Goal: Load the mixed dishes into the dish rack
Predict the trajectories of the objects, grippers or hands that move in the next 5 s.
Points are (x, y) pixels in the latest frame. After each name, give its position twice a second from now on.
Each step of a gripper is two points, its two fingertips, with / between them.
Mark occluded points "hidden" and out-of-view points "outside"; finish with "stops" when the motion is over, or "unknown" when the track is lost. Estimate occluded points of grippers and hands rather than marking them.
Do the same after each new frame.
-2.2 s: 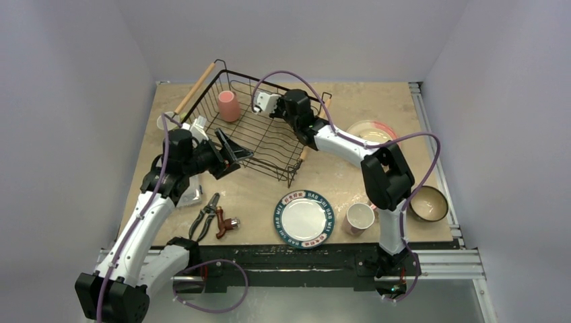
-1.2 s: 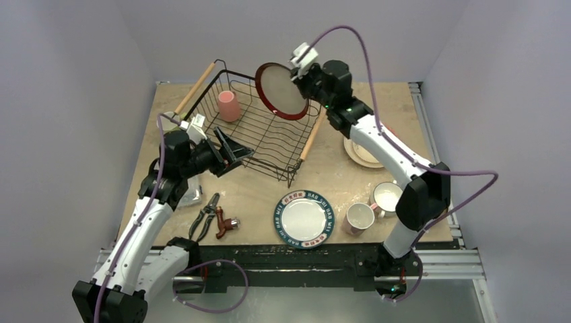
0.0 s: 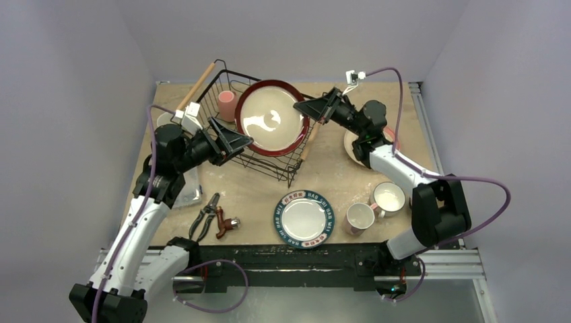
red-rimmed plate with black underside: (272, 118) (263, 127) (266, 124) (272, 108) (274, 99) (272, 97) (269, 102) (263, 109) (250, 121) stops
robot's left gripper: (243, 149)/(252, 139) (246, 148)/(251, 143) (249, 145)/(251, 143) (261, 126)/(264, 123) (263, 120)/(266, 116) (261, 118)/(265, 113) (259, 121)/(261, 115) (256, 124)/(258, 119) (242, 132)/(244, 126) stops
robot's right gripper: (295, 104)/(295, 104) (285, 112)/(286, 112) (284, 116)/(285, 115) (291, 96)/(292, 95) (290, 86)/(291, 86) (287, 87)/(289, 87) (279, 101)/(288, 98) (272, 110)/(288, 101) (277, 99)/(296, 79) (256, 148)/(259, 117) (250, 137)/(252, 123)

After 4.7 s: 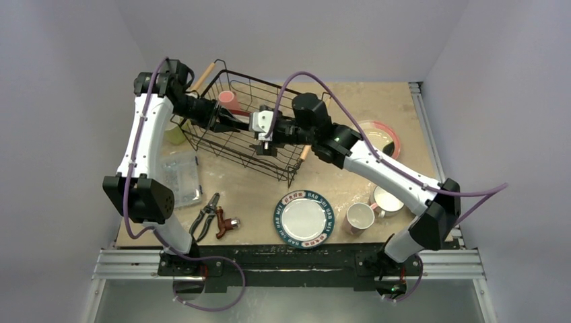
red-rimmed plate with black underside: (248, 122) (255, 121) (271, 116) (282, 104) (286, 103) (286, 103) (288, 102) (292, 104) stops
robot's left gripper: (240, 129)/(242, 124) (237, 132)/(239, 126) (229, 123)/(237, 91) (220, 118)/(230, 86) (216, 115)/(225, 84) (216, 116)/(224, 85) (216, 114)/(224, 83) (218, 116)/(225, 85) (218, 115)/(225, 84) (222, 137)/(241, 122) (243, 194)/(263, 194)
robot's right gripper: (251, 144)/(252, 121) (247, 134)/(248, 128) (269, 128)/(271, 124) (281, 103)/(283, 99) (285, 108)/(287, 104) (286, 106)/(288, 103) (289, 95)/(295, 87) (299, 99)/(307, 89) (290, 97)/(308, 77) (299, 83)/(325, 73) (321, 124)/(346, 115)

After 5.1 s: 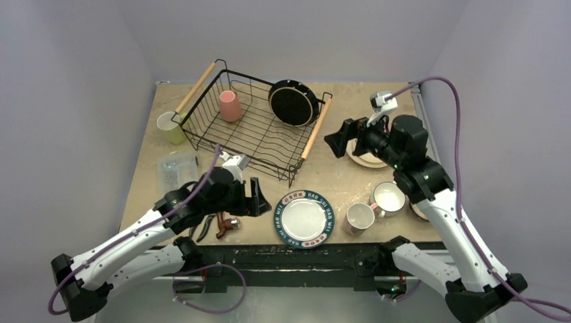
white plate with green lettered rim: (303, 219) (304, 219) (304, 219) (306, 219) (302, 220) (283, 224) (272, 223) (271, 222) (268, 223) (262, 217) (253, 171)
robot's left gripper: (251, 205)/(270, 207) (272, 218)/(283, 217) (272, 217)/(280, 216) (278, 220)/(281, 220) (277, 221)/(278, 220) (256, 226)/(257, 225) (247, 226)/(248, 225) (245, 227)/(246, 226) (244, 226)/(245, 225) (228, 227)/(239, 205) (184, 184)/(195, 181)
robot's right gripper: (325, 136)/(350, 128) (341, 153)/(366, 142) (339, 155)/(364, 145) (336, 158)/(361, 147) (332, 161)/(356, 149) (298, 202)/(313, 180) (271, 257)/(277, 227) (268, 241)/(274, 223) (269, 234)/(270, 231) (261, 233)/(262, 231) (257, 189)/(259, 186)

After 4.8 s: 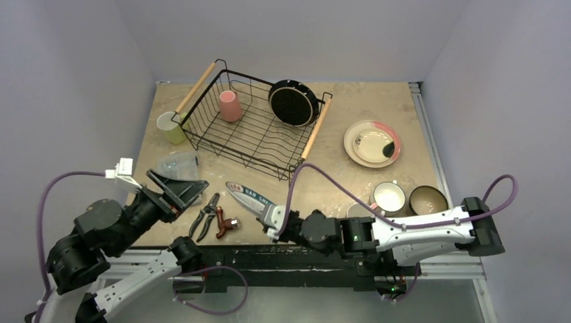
white plate with green lettered rim: (255, 203) (250, 106) (268, 95) (279, 102) (285, 106) (286, 109) stops
robot's left gripper: (198, 194)/(208, 182) (188, 167)/(206, 174) (212, 152)/(239, 158) (200, 147)/(232, 155) (202, 139)/(235, 152) (200, 138)/(232, 153) stops
robot's right gripper: (258, 215)/(259, 212) (254, 128)/(256, 125) (267, 102)/(268, 100) (278, 107)/(279, 106) (283, 111)/(284, 110) (283, 112)/(284, 111) (283, 117)/(284, 115) (285, 117)/(291, 110) (294, 98)/(304, 89) (284, 107)/(294, 95) (286, 109)/(300, 94)

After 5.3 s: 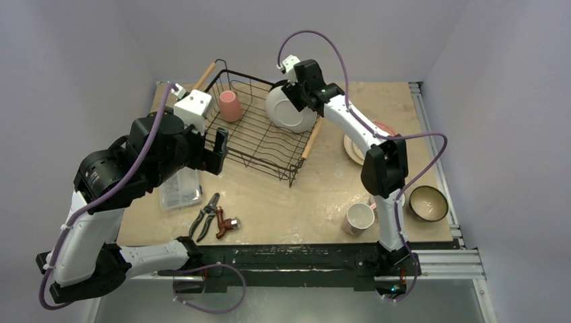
small cream plate: (373, 145) (373, 145) (373, 145) (373, 145) (372, 145) (372, 145) (369, 142) (376, 130) (378, 88) (312, 82) (273, 100)
robot's left gripper: (193, 136)/(227, 150) (195, 137)/(228, 151) (217, 134)/(248, 150) (228, 133)/(257, 149) (221, 126)/(251, 144) (222, 119)/(252, 138) (219, 119)/(250, 137) (220, 119)/(250, 137) (216, 118)/(248, 134) (205, 119)/(238, 122) (222, 129)/(236, 111)
robot's right gripper: (300, 101)/(315, 88) (292, 99)/(312, 85) (329, 96)/(359, 92) (387, 132)/(409, 146) (385, 145)/(397, 155) (385, 146)/(392, 152) (386, 148)/(387, 149) (393, 135)/(394, 136) (399, 95)/(400, 96) (339, 74)/(340, 75) (289, 99)/(290, 100)

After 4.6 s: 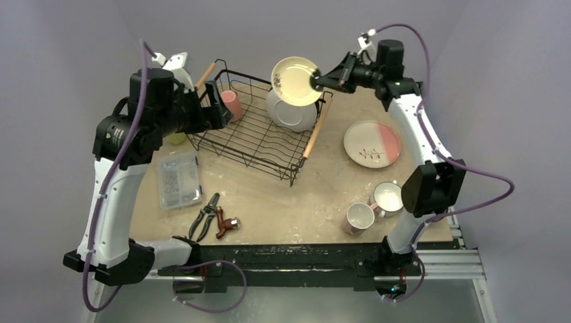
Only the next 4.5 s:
small cream plate: (297, 81) (266, 104) (259, 111) (253, 117) (252, 128) (251, 137) (250, 142) (255, 134) (268, 119) (281, 111)
robot's left gripper: (203, 119)/(233, 115) (228, 129)/(239, 111) (236, 122)/(240, 112) (237, 126)/(238, 125) (237, 137)/(237, 136) (237, 148)/(237, 146) (236, 151)/(237, 149) (232, 157)/(240, 133) (210, 142)/(217, 114) (200, 114)/(203, 88)
robot's right gripper: (319, 81)/(320, 82) (286, 102)/(287, 102) (274, 109)/(274, 110) (271, 107)/(273, 108) (276, 106)/(289, 100) (269, 142)/(271, 112) (253, 152)/(252, 144) (254, 142)/(254, 139) (271, 120)/(271, 117) (278, 118)/(279, 116)

